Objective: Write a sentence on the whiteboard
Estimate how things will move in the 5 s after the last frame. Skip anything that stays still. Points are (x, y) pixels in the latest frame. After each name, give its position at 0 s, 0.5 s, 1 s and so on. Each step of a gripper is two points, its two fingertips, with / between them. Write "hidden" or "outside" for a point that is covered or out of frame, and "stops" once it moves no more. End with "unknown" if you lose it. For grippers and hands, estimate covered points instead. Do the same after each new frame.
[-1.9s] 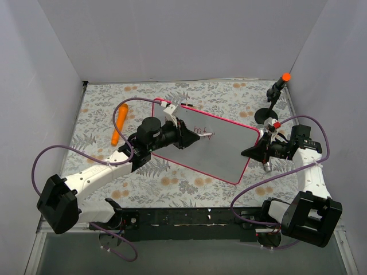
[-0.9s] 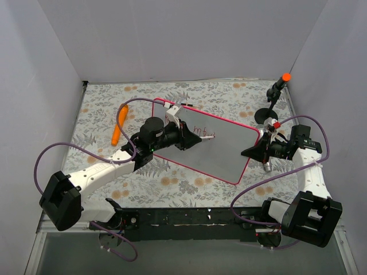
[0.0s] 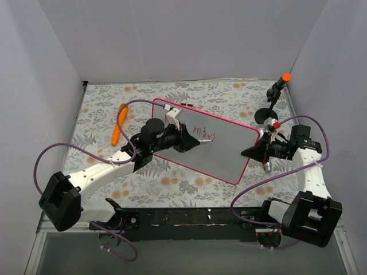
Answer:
white marker with red tip: (201, 141) (202, 141) (203, 138) (204, 137) (204, 139) (204, 140) (206, 136) (208, 139) (207, 141) (208, 140) (211, 139)
robot's left gripper: (197, 140)/(199, 141) (199, 140)/(201, 141) (200, 138)/(202, 138) (201, 137)/(202, 138) (200, 140)/(202, 140) (200, 140)/(201, 141) (202, 136)/(204, 136) (204, 138)/(205, 139) (203, 140)/(204, 141) (205, 141)/(206, 141) (207, 139)/(208, 139)

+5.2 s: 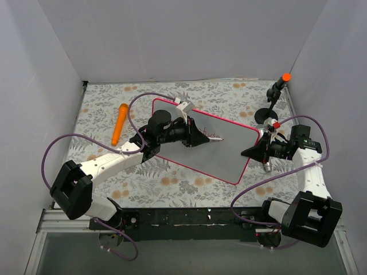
white marker with red tip: (212, 139) (212, 139) (212, 138) (210, 138) (209, 138) (210, 140) (211, 141) (212, 139) (210, 142) (207, 147) (204, 143)
robot's left gripper: (208, 138)/(209, 139) (208, 138)/(209, 139) (207, 137)/(209, 138) (206, 134)/(207, 135) (205, 137)/(206, 138) (206, 140)/(207, 140) (207, 139)/(209, 140) (208, 138)/(209, 139) (207, 141)/(208, 142) (203, 148)/(204, 148) (202, 144)/(203, 144)

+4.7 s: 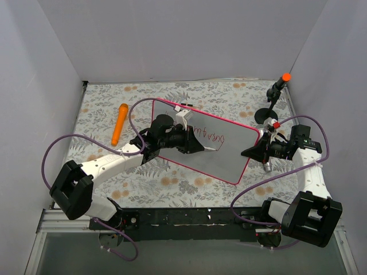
white marker with red tip: (206, 148) (202, 139) (184, 130) (171, 140) (168, 145) (168, 150) (171, 155) (173, 158) (176, 159) (176, 157) (173, 151)
robot's left gripper: (202, 147)/(203, 147) (199, 139)/(200, 140) (179, 131)/(181, 132) (167, 141)/(169, 142) (165, 145)/(166, 146) (165, 152)/(166, 153) (169, 157)/(170, 158) (170, 159)/(171, 160) (172, 159)/(173, 160) (178, 162)/(179, 163) (171, 154)/(172, 155)

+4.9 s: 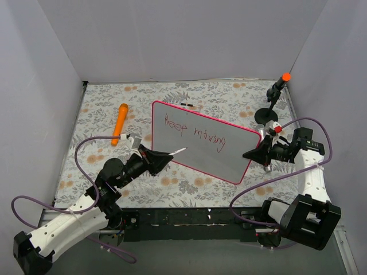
pink-framed whiteboard: (203, 142) (208, 140) (212, 138) stops
white marker with red tip: (174, 153) (168, 143) (163, 136) (168, 144) (163, 142) (163, 136) (163, 133) (163, 132) (163, 132) (164, 133) (166, 136)
robot's left gripper: (171, 154)/(173, 155) (169, 149)/(170, 150) (161, 138)/(163, 138) (164, 144)/(165, 145) (158, 140)/(159, 140) (160, 138)/(161, 139) (160, 133)/(161, 134) (160, 133)/(161, 134) (160, 133)/(161, 134) (161, 133)/(161, 134) (164, 137)/(165, 138)
robot's right gripper: (243, 153)/(243, 153) (252, 149)/(252, 149) (251, 150)/(251, 150) stops

